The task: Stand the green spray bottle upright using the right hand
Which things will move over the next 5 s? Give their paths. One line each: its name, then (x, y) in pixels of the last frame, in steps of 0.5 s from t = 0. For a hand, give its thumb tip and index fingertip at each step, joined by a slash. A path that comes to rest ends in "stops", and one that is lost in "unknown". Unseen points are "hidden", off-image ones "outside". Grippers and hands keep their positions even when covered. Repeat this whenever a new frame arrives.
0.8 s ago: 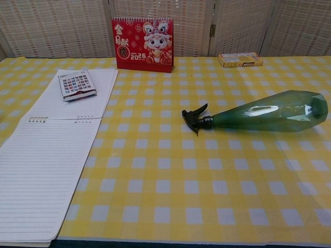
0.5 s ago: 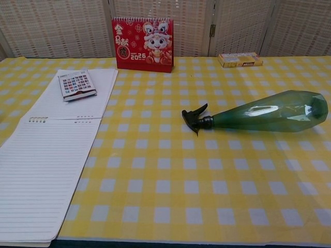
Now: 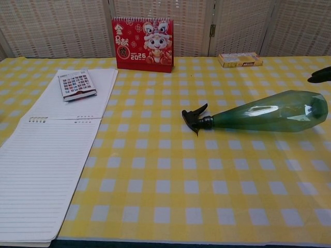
green spray bottle: (268, 114) (268, 114) (268, 114) (268, 112) (262, 98) (245, 75) (241, 72) (244, 77) (250, 82) (256, 82) (260, 81)
right robot hand: (330, 119)/(309, 80) (279, 121)/(253, 84) (242, 126)/(216, 92) (236, 129)/(215, 104) (230, 107)/(219, 90) (217, 66)/(214, 43) (232, 52)/(238, 28) (244, 56)/(253, 30) (253, 64)/(266, 27) (269, 65)/(289, 17) (289, 65)/(315, 9)

